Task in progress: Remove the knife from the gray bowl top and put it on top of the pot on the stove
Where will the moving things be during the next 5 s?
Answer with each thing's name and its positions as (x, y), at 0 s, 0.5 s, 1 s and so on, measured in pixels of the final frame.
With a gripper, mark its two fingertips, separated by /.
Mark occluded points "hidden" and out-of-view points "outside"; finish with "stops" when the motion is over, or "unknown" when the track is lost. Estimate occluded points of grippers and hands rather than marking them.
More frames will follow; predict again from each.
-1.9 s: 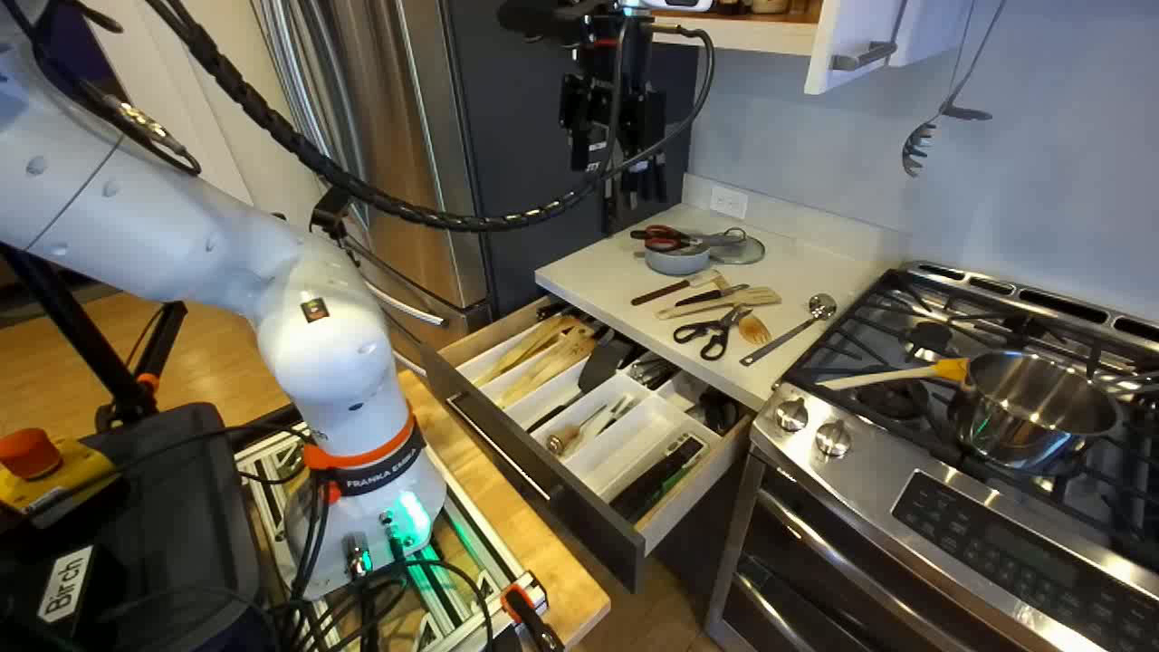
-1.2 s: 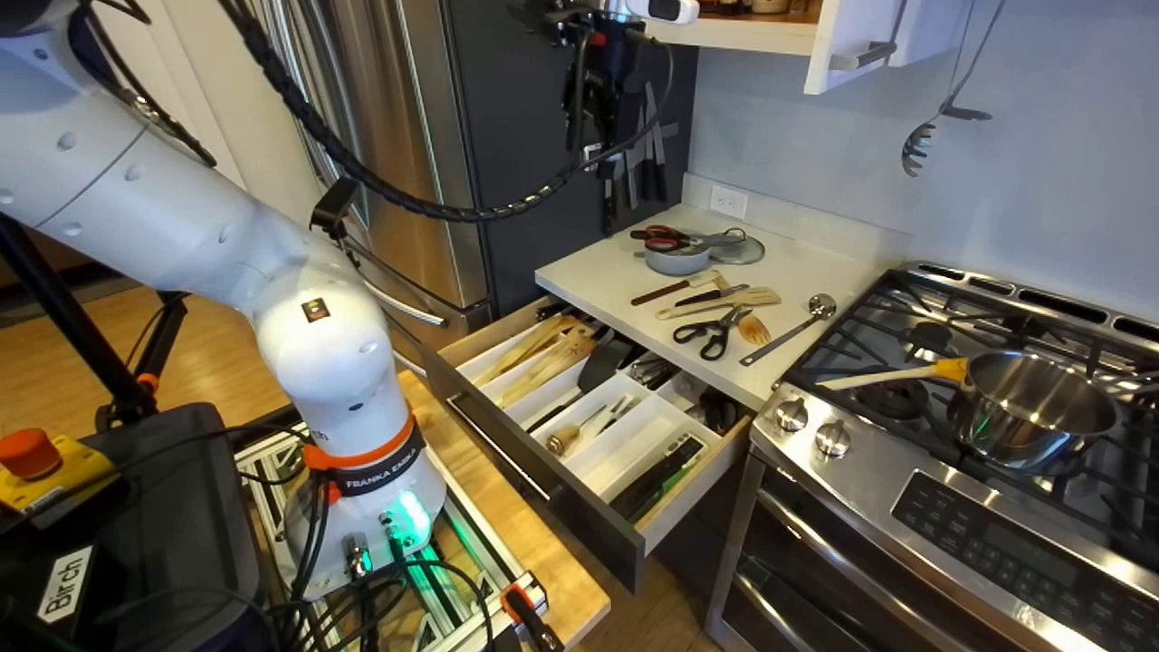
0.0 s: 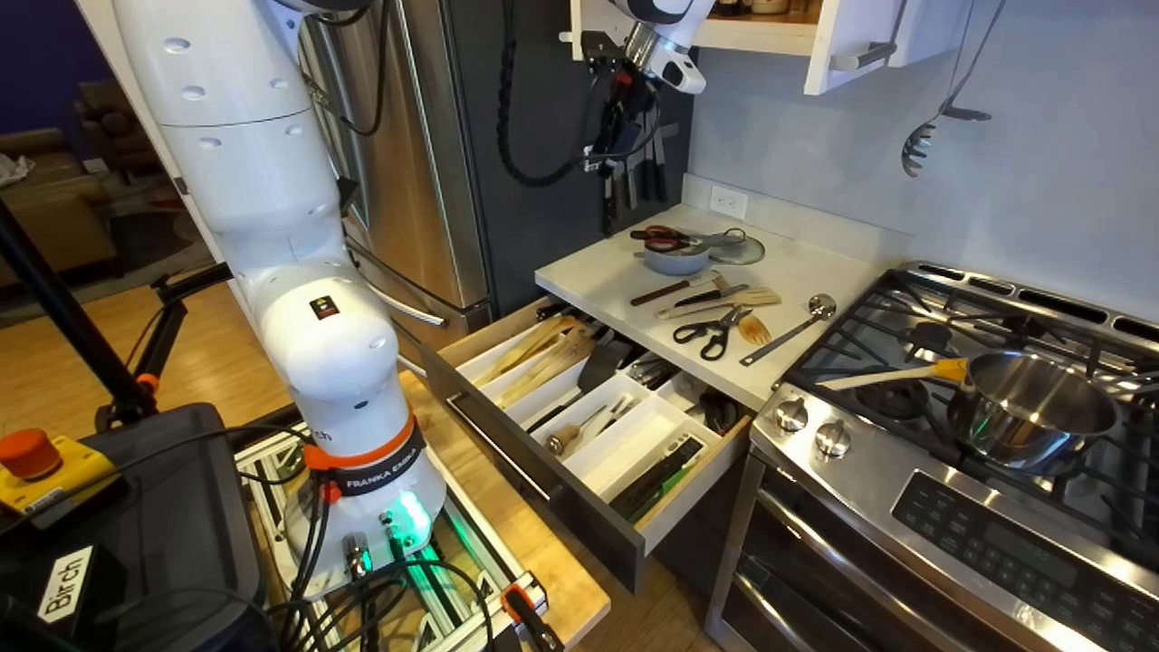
gripper: (605, 178)/(599, 157) (617, 200)/(624, 181) (627, 225)/(631, 211) (656, 223)/(658, 203) (656, 234)/(659, 210) (657, 234)/(659, 210) (663, 237)/(663, 225) (665, 237)/(665, 221) (666, 234)/(667, 220) (665, 237)/(665, 223) (658, 243)/(659, 222)

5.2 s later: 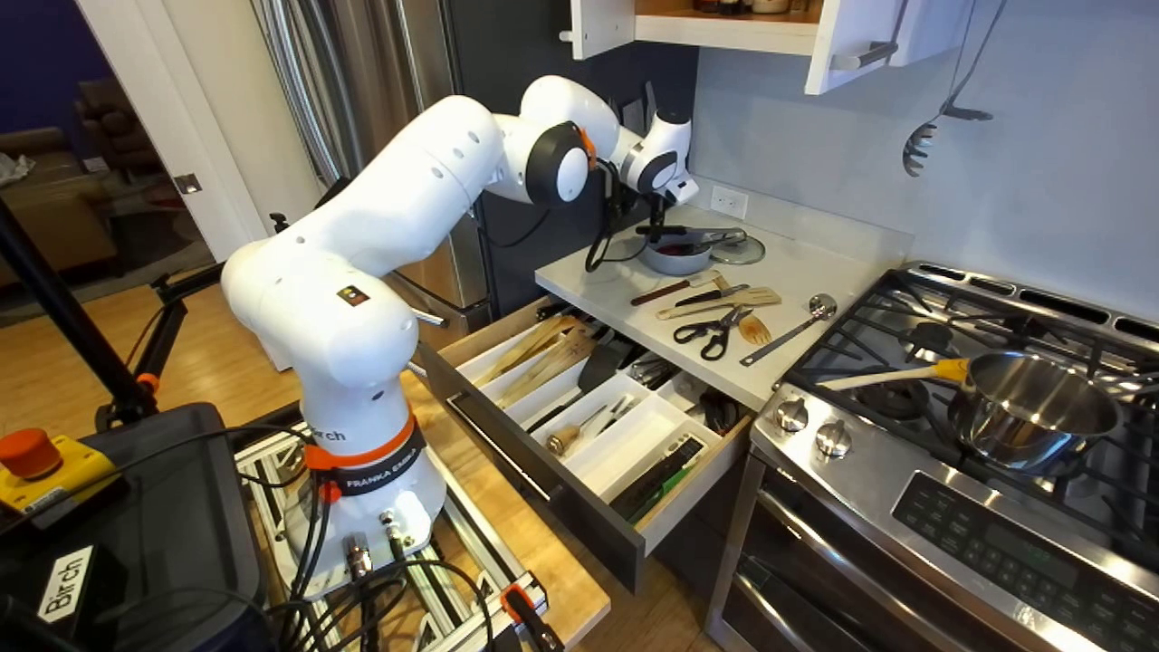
black-handled knife: (688, 232) (691, 231) (705, 204) (680, 216) (667, 227) (664, 234) (713, 267) (761, 301) (835, 340) (913, 377) (978, 386)
gripper: (656, 243)/(657, 223) (659, 239)/(659, 230) (665, 209)/(665, 199) (640, 226)/(639, 216) (626, 250)/(620, 241) (620, 259)/(615, 249) (673, 298)/(672, 287) (698, 315)/(700, 303) (778, 333)/(784, 319) (848, 359)/(860, 344) (907, 378)/(923, 363)

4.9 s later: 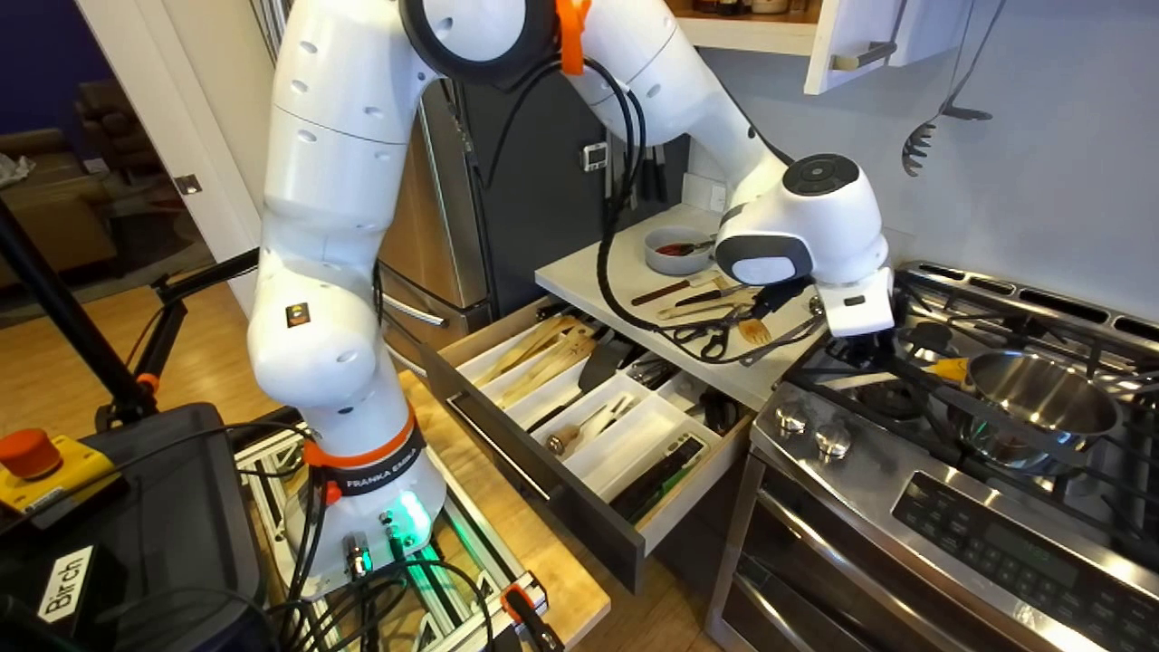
black-handled knife: (947, 393) (1062, 366) (1064, 366) (1056, 367) (1054, 379) stops
gripper: (873, 368)/(888, 353) (1012, 367)/(1026, 346) (1039, 357)/(1051, 336) (981, 348)/(992, 329) (975, 360)/(989, 343) (990, 352)/(1005, 336) (988, 358)/(1014, 330) (991, 356)/(1026, 308) (965, 337)/(970, 283) (882, 341)/(865, 295) (845, 344)/(821, 303)

